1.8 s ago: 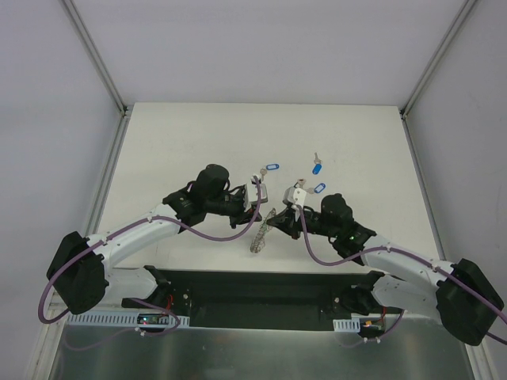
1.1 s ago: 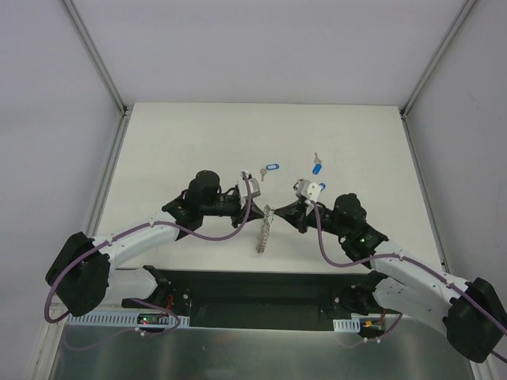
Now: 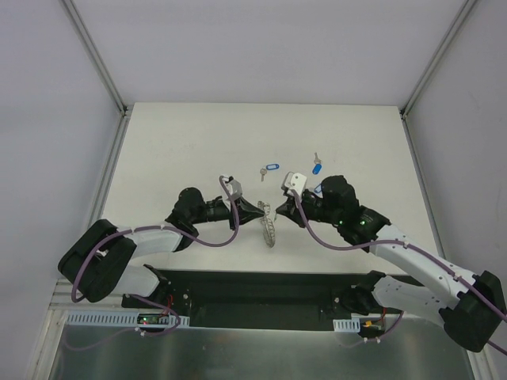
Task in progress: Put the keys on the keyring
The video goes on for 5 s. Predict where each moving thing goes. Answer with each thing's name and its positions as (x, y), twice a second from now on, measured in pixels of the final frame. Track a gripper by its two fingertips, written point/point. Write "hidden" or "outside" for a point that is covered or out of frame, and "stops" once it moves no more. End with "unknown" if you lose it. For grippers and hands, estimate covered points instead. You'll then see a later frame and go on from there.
robot's right gripper: (276, 210)/(276, 210) (274, 211)/(274, 211) (273, 212)/(273, 212) (271, 210)/(271, 210) stops

